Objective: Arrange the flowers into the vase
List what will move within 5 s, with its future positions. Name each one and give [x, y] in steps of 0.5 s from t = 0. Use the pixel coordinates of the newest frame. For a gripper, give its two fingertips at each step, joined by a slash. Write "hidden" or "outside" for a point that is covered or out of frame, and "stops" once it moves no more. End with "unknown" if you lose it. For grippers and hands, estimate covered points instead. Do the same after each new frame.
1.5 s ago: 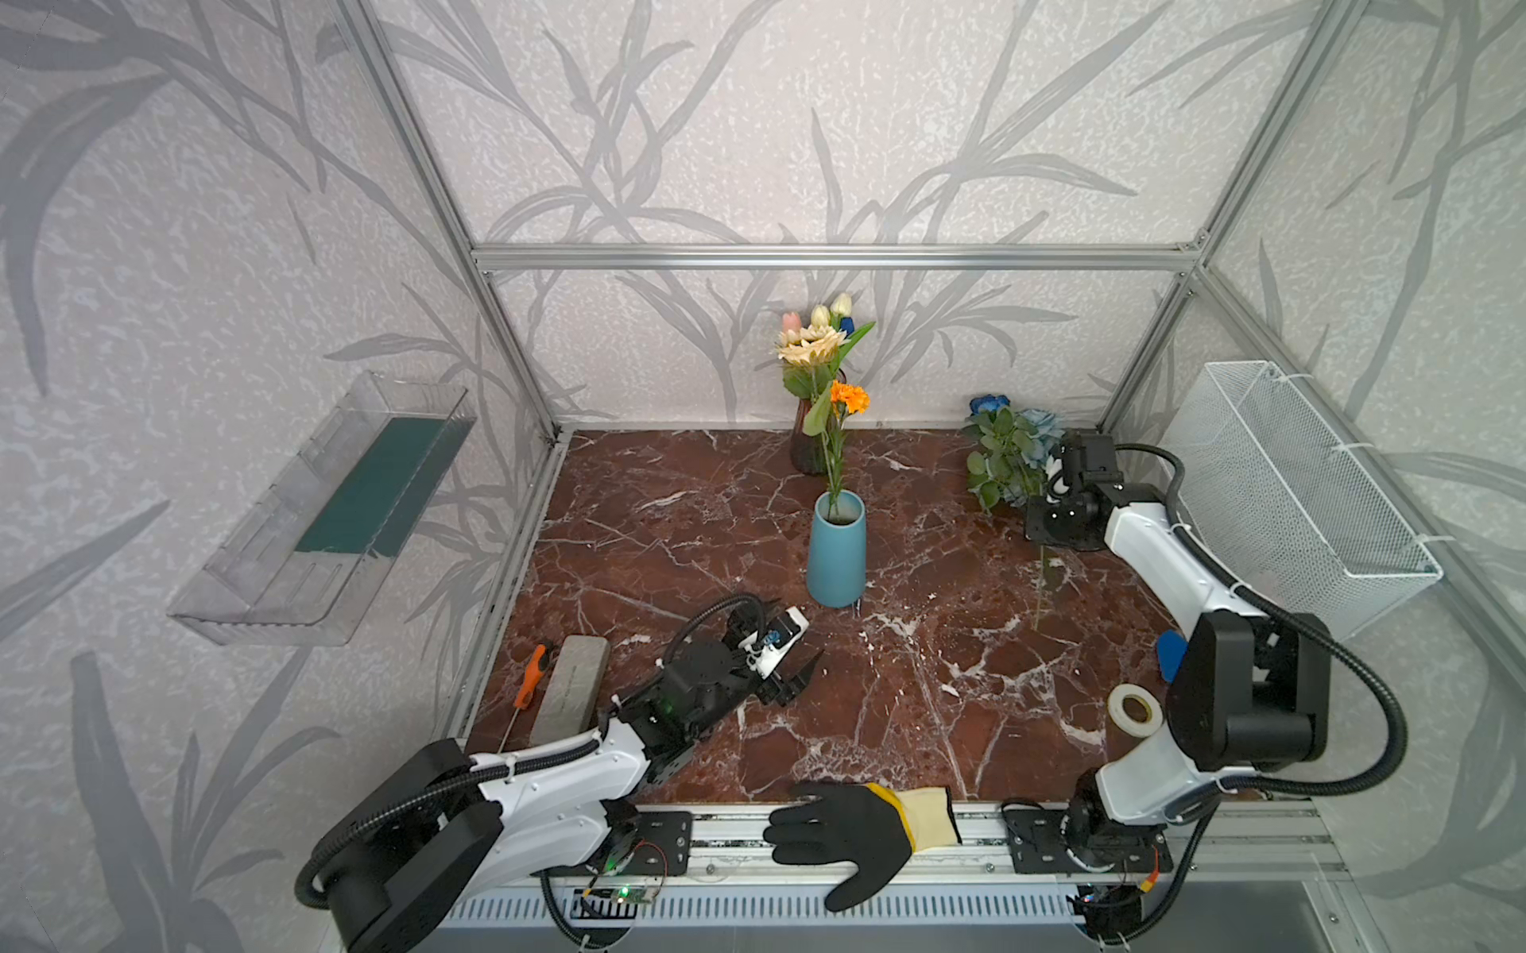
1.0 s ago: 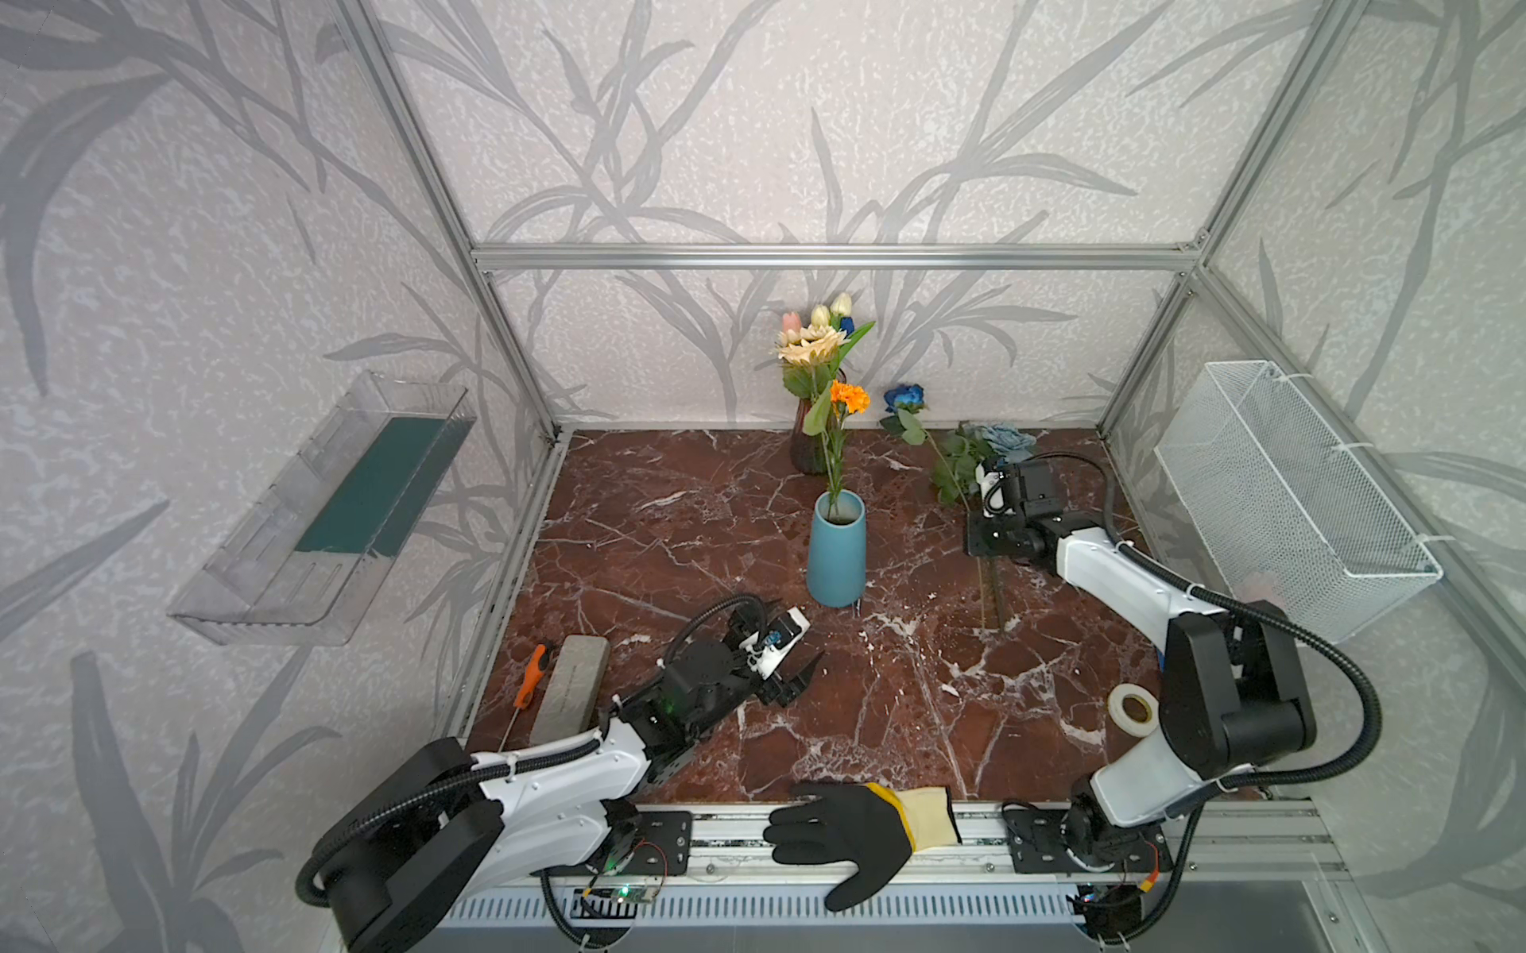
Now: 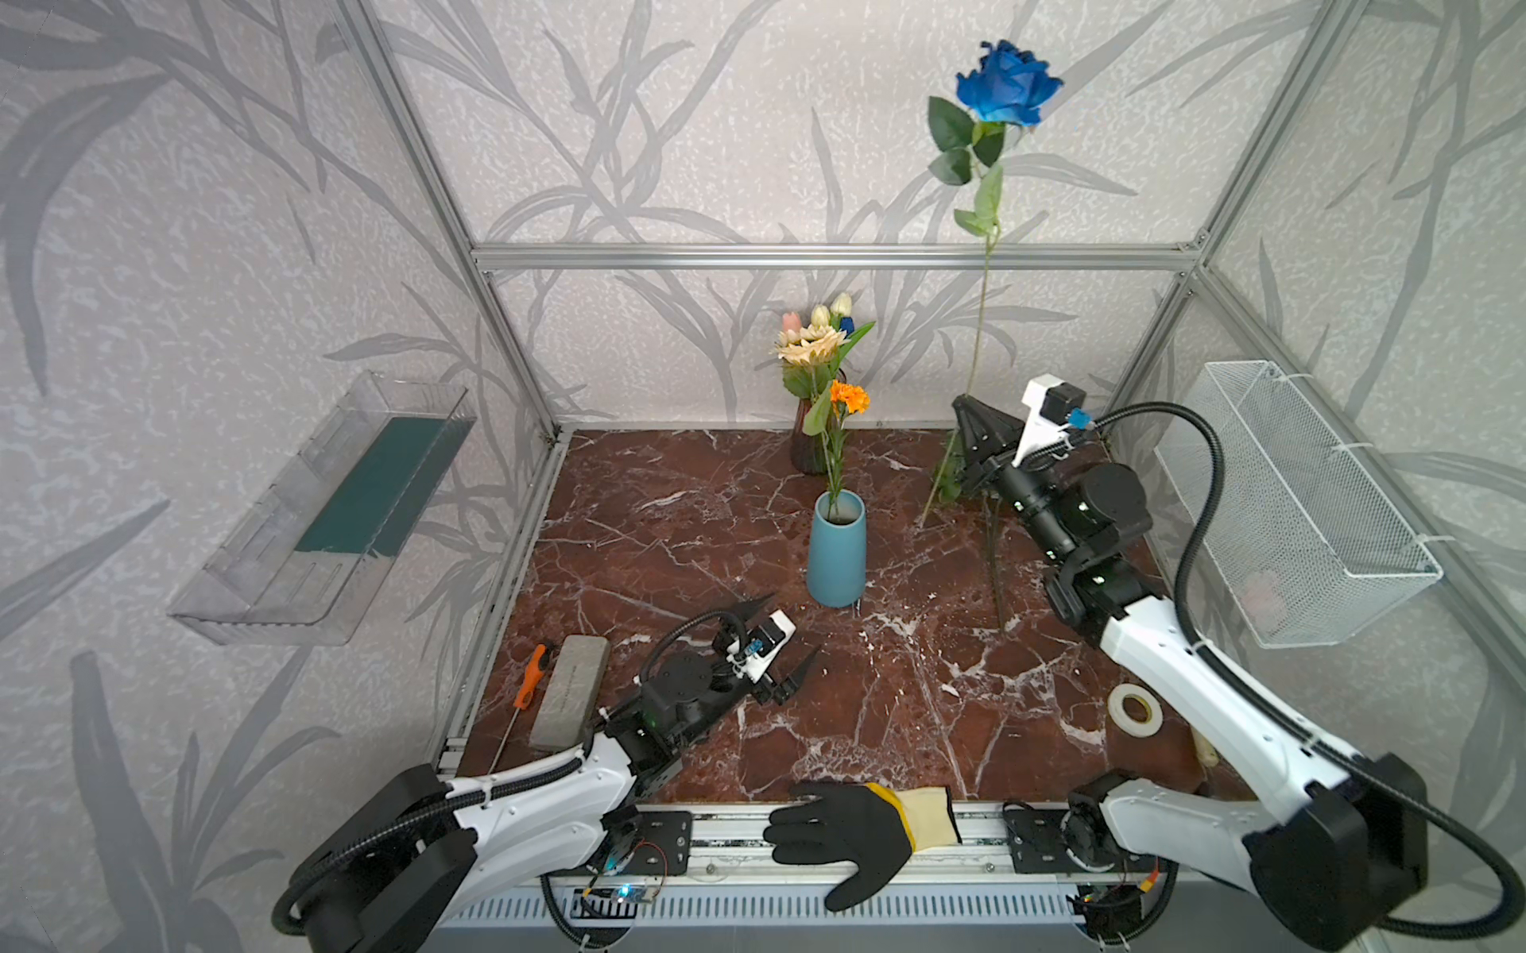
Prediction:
dark blue rose: [982, 191] [920, 254] [858, 318] [796, 381] [766, 399] [735, 417] [711, 431] stops
pale blue rose bunch: [982, 481] [982, 481] [982, 481] [982, 481] [982, 481] [982, 481] [983, 480] [983, 476] [984, 471] [979, 457] [953, 409]
right gripper: [956, 400]/[966, 398] [919, 429]/[928, 425] [881, 457]/[889, 452] [844, 486]/[851, 479] [894, 496]/[906, 493] [945, 506]/[960, 506] [984, 515]/[1003, 518] [981, 518]/[998, 521] [978, 522]/[993, 524] [967, 516]/[981, 518] [927, 475]/[938, 473]

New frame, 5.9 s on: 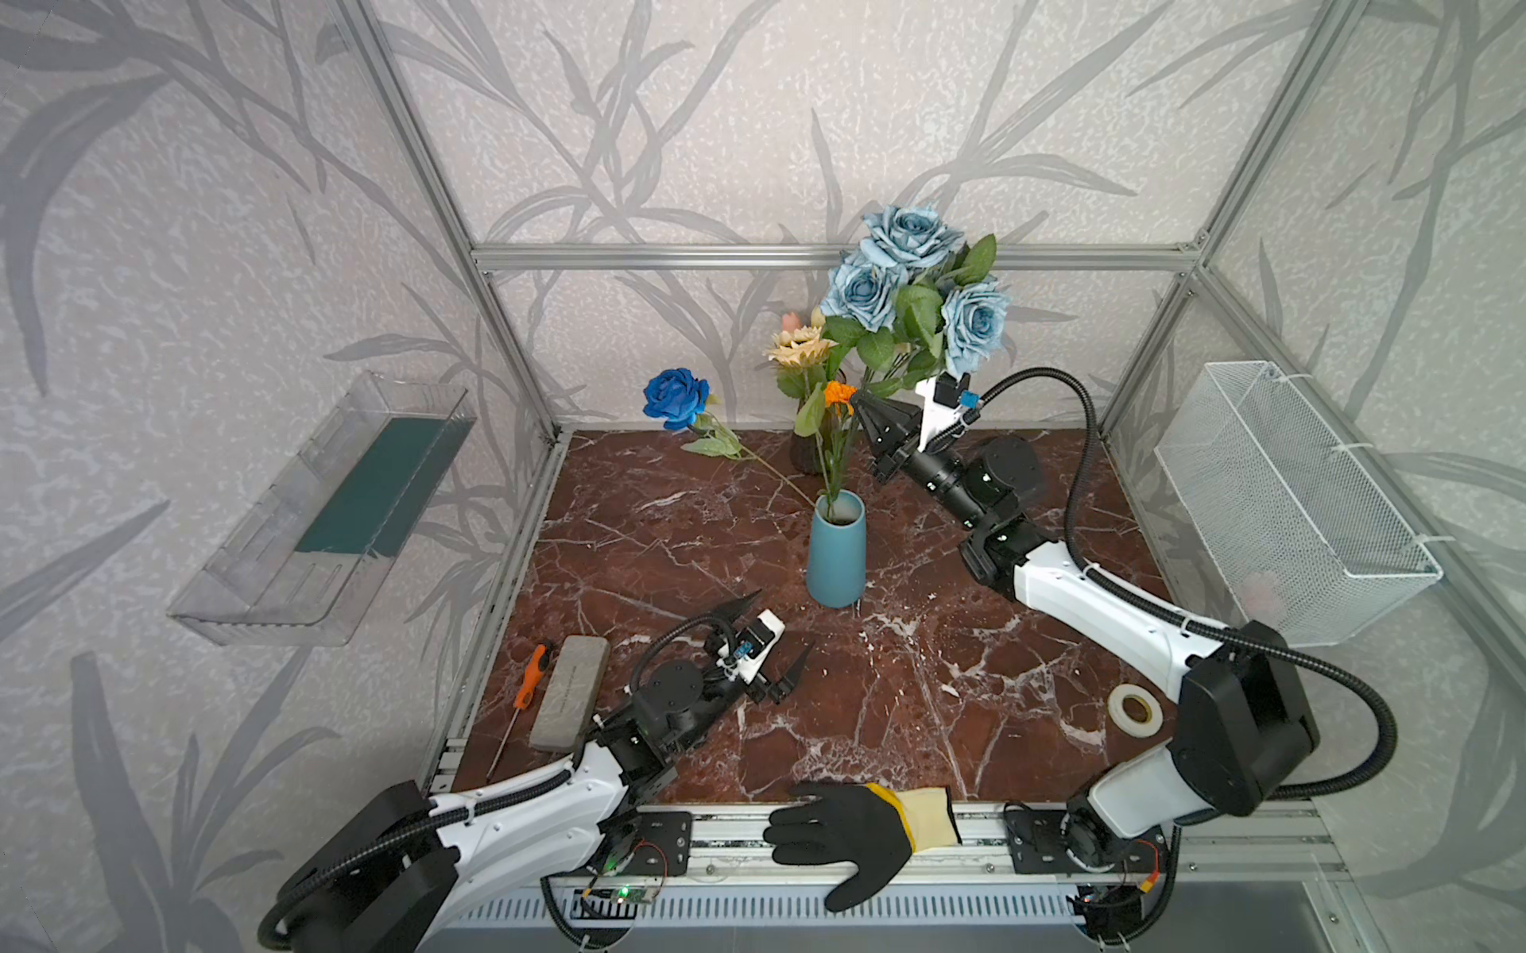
dark blue rose: [711, 431] [711, 431] [712, 439] [713, 455] [715, 457] [719, 452] [723, 452] [725, 453] [682, 450] [622, 417] [623, 401]
pale blue rose bunch: [906, 322] [882, 367] [865, 404] [852, 436] [854, 438] [855, 435] [863, 435] [868, 436] [815, 415] [744, 381] [727, 374]
teal vase: [837, 550] [837, 550] [837, 550] [837, 550] [837, 550] [840, 546] [845, 545] [846, 546] [806, 527] [746, 486] [737, 468]
peach flower: [808, 388] [808, 388] [808, 388] [808, 388] [806, 390] [808, 388] [814, 386] [818, 386] [761, 374] [687, 341] [670, 329]
left gripper: [761, 591]/[811, 643] [765, 593]/[815, 646] [760, 592]/[813, 643] [757, 578]/[814, 627] [791, 534]/[848, 578] [807, 515]/[869, 552] [812, 511]/[876, 545] [813, 512]/[877, 546] [768, 493]/[835, 522] [711, 462]/[772, 479] [700, 449]/[762, 464]
right gripper: [854, 400]/[861, 393] [849, 441]/[856, 434] [853, 484]/[863, 467] [852, 524]/[871, 503] [868, 558]/[913, 522] [895, 598]/[950, 556] [908, 610]/[963, 569] stops

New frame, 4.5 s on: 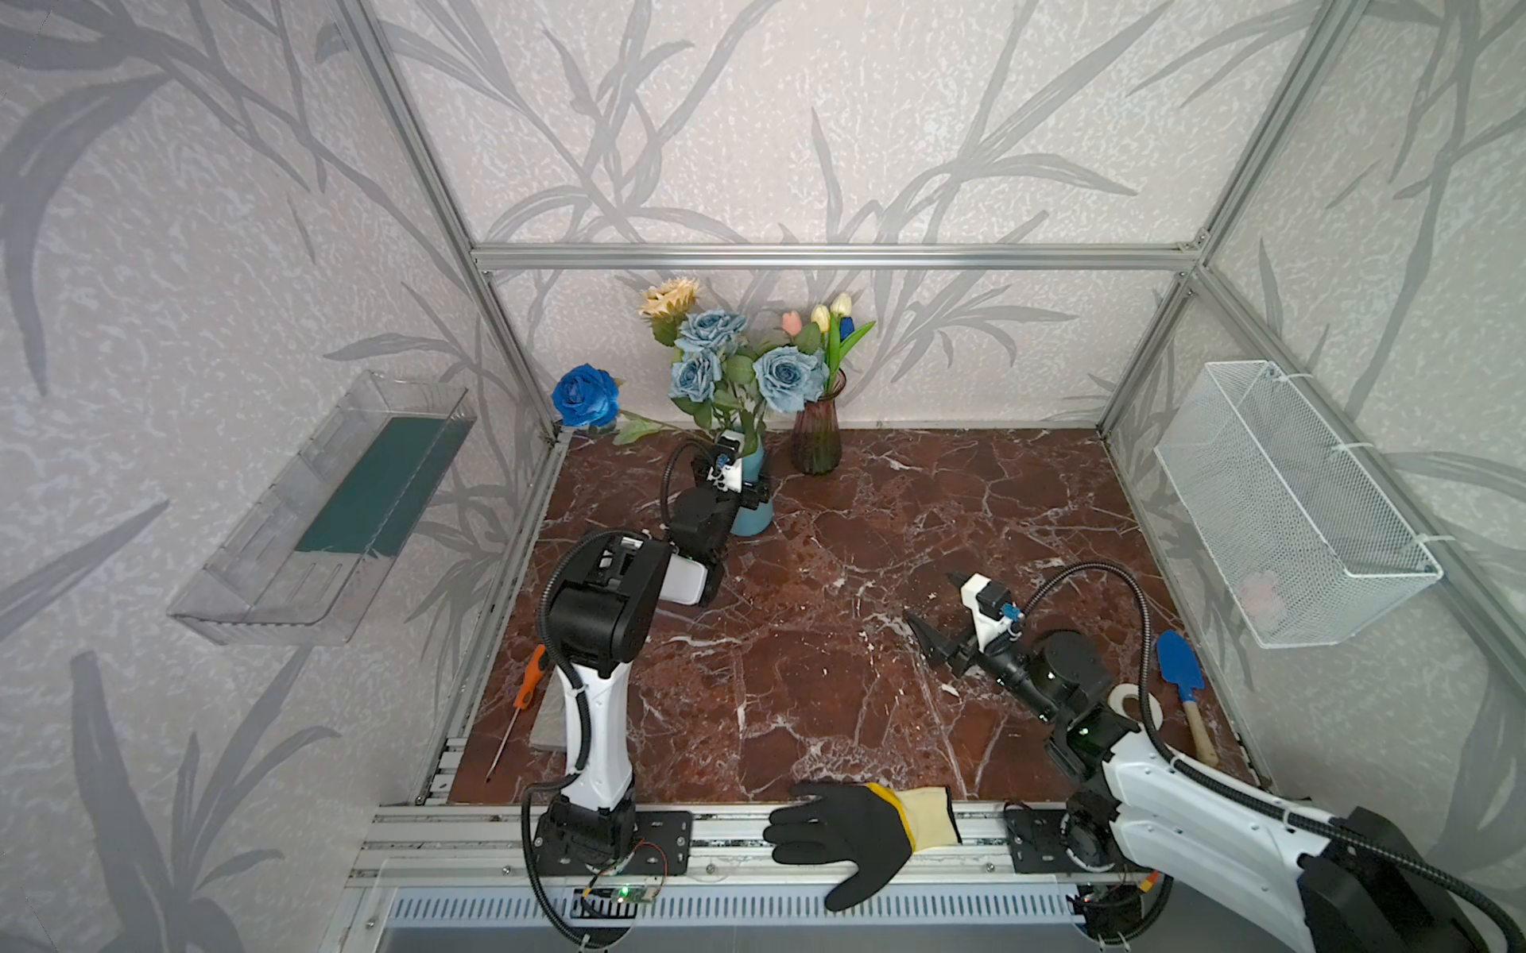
dark blue rose: [622, 417] [623, 401] [624, 385] [621, 372] [604, 376] [603, 369] [608, 369] [601, 367] stops
pale blue rose bunch: [744, 381] [727, 374] [710, 366] [694, 359] [686, 358] stops
teal vase: [746, 486] [737, 468] [728, 450] [720, 436] stops
peach flower: [687, 341] [670, 329] [653, 317] [638, 308] stops
left gripper: [711, 462]/[772, 479] [700, 449]/[762, 464] [690, 437]/[752, 448] [681, 427]/[744, 437] [678, 431]/[742, 440] [677, 429]/[741, 438] [668, 436]/[734, 448] [651, 467]/[725, 484] [645, 527]/[735, 533] [596, 564]/[688, 559] [591, 575]/[679, 568]
right gripper: [901, 612]/[958, 574] [900, 614]/[958, 575] [900, 616]/[957, 576] [899, 617]/[956, 576] [899, 615]/[956, 575] [894, 615]/[949, 574] [894, 617]/[949, 574] [892, 615]/[947, 572] [955, 571]/[1032, 554] [982, 569]/[1065, 558] [979, 576]/[1063, 561]

